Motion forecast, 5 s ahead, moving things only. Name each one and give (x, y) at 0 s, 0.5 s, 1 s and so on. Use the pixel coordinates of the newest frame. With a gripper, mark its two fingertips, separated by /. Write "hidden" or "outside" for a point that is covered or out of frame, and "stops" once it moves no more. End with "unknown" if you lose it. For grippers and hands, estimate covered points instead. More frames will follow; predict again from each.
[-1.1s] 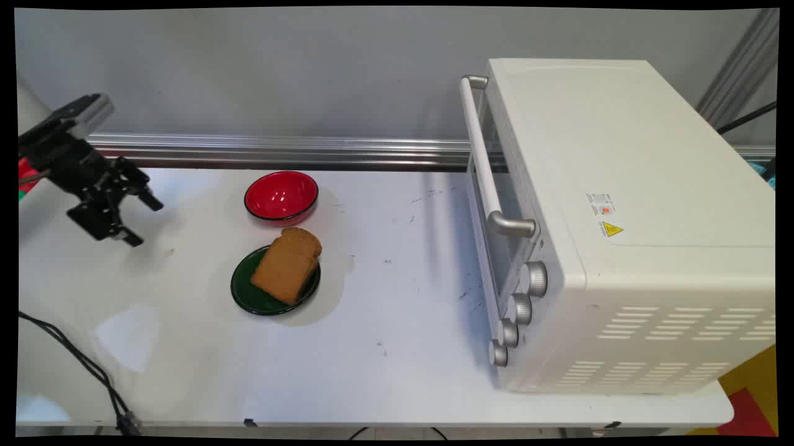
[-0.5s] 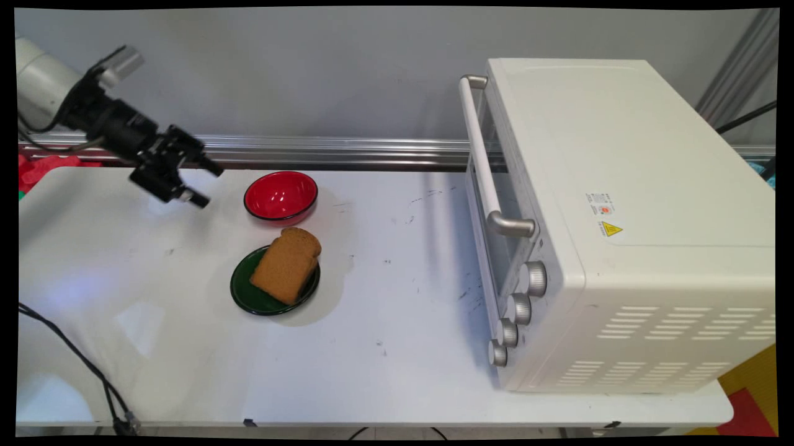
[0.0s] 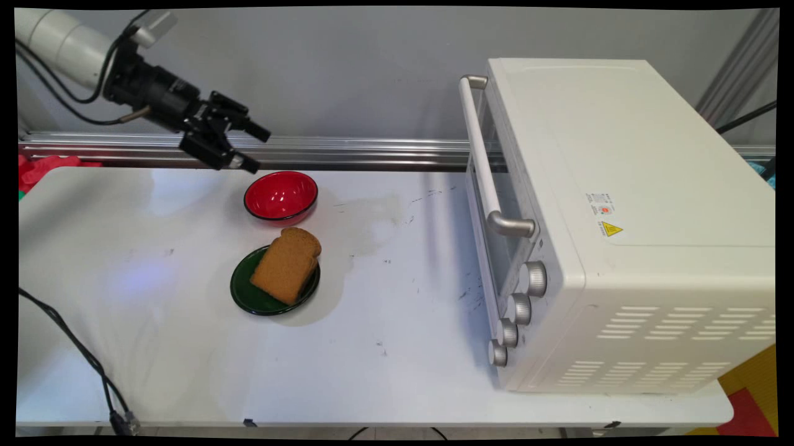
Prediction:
white oven door with handle: (494, 196) (494, 196) (494, 196) (494, 196) (494, 196) (494, 196) (494, 196) (492, 196) (490, 196) (485, 196) (465, 200)
black robot gripper: (256, 168)/(267, 136) (311, 144)/(317, 113) (366, 120)/(367, 90) (406, 114)/(404, 86) (445, 107)/(442, 82) (461, 106)/(460, 95) (477, 116)/(471, 104) (483, 130)/(477, 118) (488, 144)/(482, 132) (486, 158)/(481, 147) (454, 176)/(451, 165)

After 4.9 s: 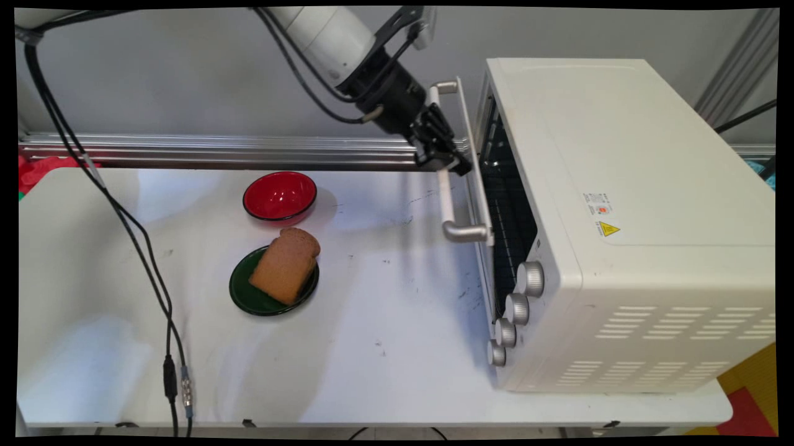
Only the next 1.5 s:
white oven door with handle: (471, 198) (447, 205) (431, 214) (419, 222)
black robot gripper: (466, 171)/(463, 160) (420, 190)/(417, 180) (392, 198)/(389, 188) (371, 206)/(370, 196)

